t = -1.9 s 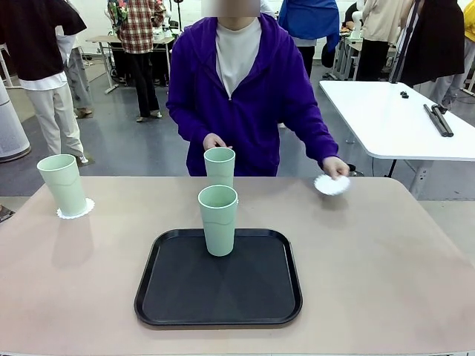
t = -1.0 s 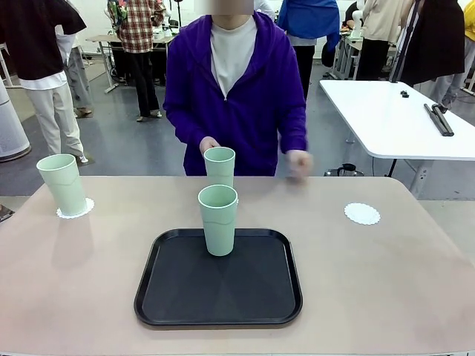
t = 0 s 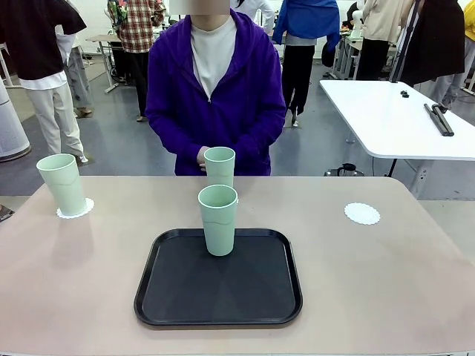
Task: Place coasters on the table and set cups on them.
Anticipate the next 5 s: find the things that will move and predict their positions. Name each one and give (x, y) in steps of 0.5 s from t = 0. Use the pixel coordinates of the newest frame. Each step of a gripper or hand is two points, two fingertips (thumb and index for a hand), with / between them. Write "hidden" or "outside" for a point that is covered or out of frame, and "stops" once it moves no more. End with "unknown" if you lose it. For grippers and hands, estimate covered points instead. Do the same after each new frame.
hand on the left: (214, 154)/(214, 163) (214, 156)/(214, 165) (215, 158)/(215, 168) (216, 160)/(216, 170) (215, 168)/(215, 177) stops
hand on the right: (217, 156)/(216, 165) (218, 157)/(217, 166) (224, 160)/(223, 170) (223, 162)/(222, 171) (222, 169)/(221, 178) stops
robot's right gripper: outside (474, 202)/outside (437, 154)/(438, 130) (381, 204)/(377, 215) (353, 205)/(343, 222) (355, 204)/(347, 222) (321, 198)/(319, 222) (268, 187)/(268, 211) (260, 176)/(265, 201) (259, 180)/(265, 204) (271, 189)/(277, 209)

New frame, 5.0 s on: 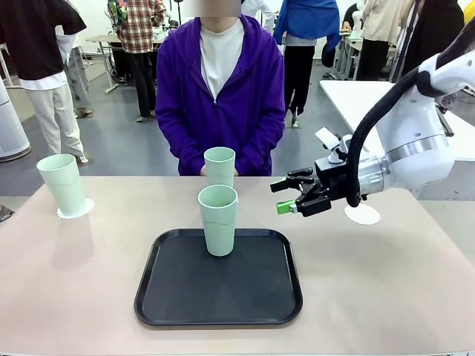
light green cup: (218, 220) (218, 220) (218, 220) (218, 220) (218, 220) (218, 220) (218, 220) (218, 220) (218, 220) (218, 215) (222, 189)
robot's right gripper: (271, 189)/(277, 209) (261, 200)/(264, 218) (256, 205)/(259, 223) (256, 207)/(258, 224) (250, 212)/(251, 230) (237, 218)/(239, 238) (227, 221)/(230, 241) (219, 221)/(221, 241) (213, 222)/(216, 242) (208, 224)/(211, 241) (209, 212)/(211, 227)

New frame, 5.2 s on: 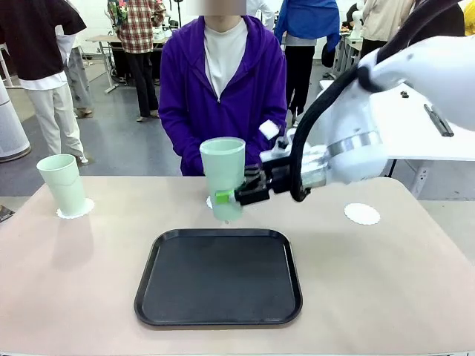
light green cup: (224, 178) (235, 138) (236, 133) (287, 119) (372, 109) (386, 111) (385, 112) (383, 125) (377, 152) (374, 168) (375, 175)
robot's right gripper: (214, 191)/(214, 204) (225, 142)/(222, 154) (227, 142)/(223, 155) (277, 126)/(272, 136) (364, 117)/(357, 122) (375, 119)/(367, 124) (375, 120)/(367, 125) (372, 128)/(366, 134) (368, 158)/(365, 167) (360, 174)/(361, 184) (364, 179)/(366, 190)

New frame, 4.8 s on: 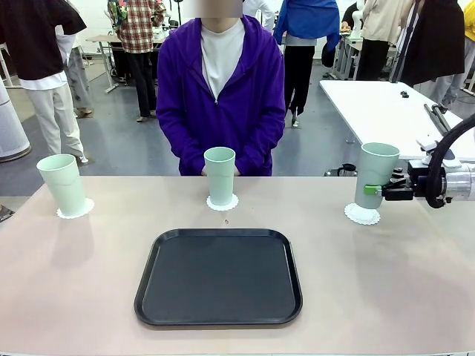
light green cup: (375, 174) (375, 176) (374, 181) (372, 186) (373, 191) stops
robot's right gripper: (362, 179)/(364, 189) (362, 179)/(364, 190) (361, 186)/(363, 199) (357, 189)/(361, 203) (359, 192)/(363, 206) (358, 193)/(363, 207) (361, 192)/(366, 207) (361, 193)/(366, 207) (363, 195)/(367, 209) (371, 203)/(374, 217) (401, 206)/(403, 222)

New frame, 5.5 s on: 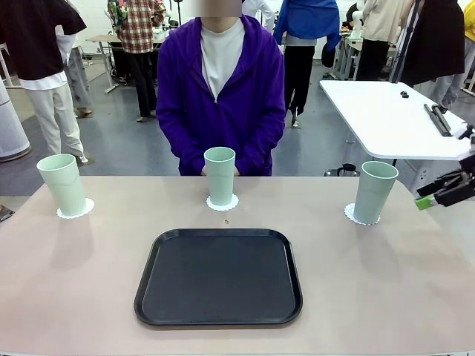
robot's right gripper: (419, 195)/(417, 207) (440, 184)/(425, 197) (437, 176)/(415, 194) (440, 176)/(419, 194) (439, 176)/(418, 194) (444, 177)/(422, 191) (470, 179)/(458, 160) outside outside stops

